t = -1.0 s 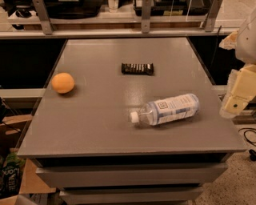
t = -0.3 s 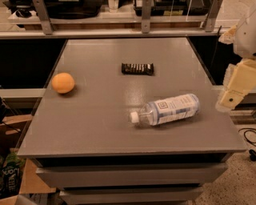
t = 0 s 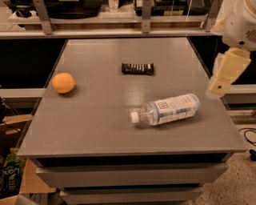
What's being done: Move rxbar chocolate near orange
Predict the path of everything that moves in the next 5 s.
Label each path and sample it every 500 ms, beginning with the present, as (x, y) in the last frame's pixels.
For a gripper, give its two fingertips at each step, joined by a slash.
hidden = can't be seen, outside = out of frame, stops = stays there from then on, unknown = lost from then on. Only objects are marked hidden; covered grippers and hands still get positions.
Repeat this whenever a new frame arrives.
robot gripper: (212, 96)/(212, 31) (195, 78)/(197, 23) (181, 68)/(185, 19) (165, 66)/(168, 22) (153, 65)/(154, 26) (147, 68)/(149, 34) (145, 73)/(145, 41) (142, 77)/(142, 47) (139, 80)/(139, 52) (138, 83)/(137, 57) (136, 83)/(135, 64)

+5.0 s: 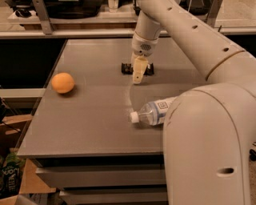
black chocolate rxbar: (138, 69) (139, 71) (139, 71) (138, 65) (134, 60) (122, 67) (109, 76) (100, 83) (97, 86) (93, 86) (91, 87)
robot gripper: (136, 83)/(135, 64) (136, 78)/(135, 67) (136, 77)/(135, 68) (135, 72)/(134, 62) (132, 69)/(130, 58) (121, 74)/(117, 64) (110, 83)/(103, 73) (102, 90)/(93, 80) (99, 94)/(89, 83) (96, 93)/(86, 83) (94, 93)/(82, 82)

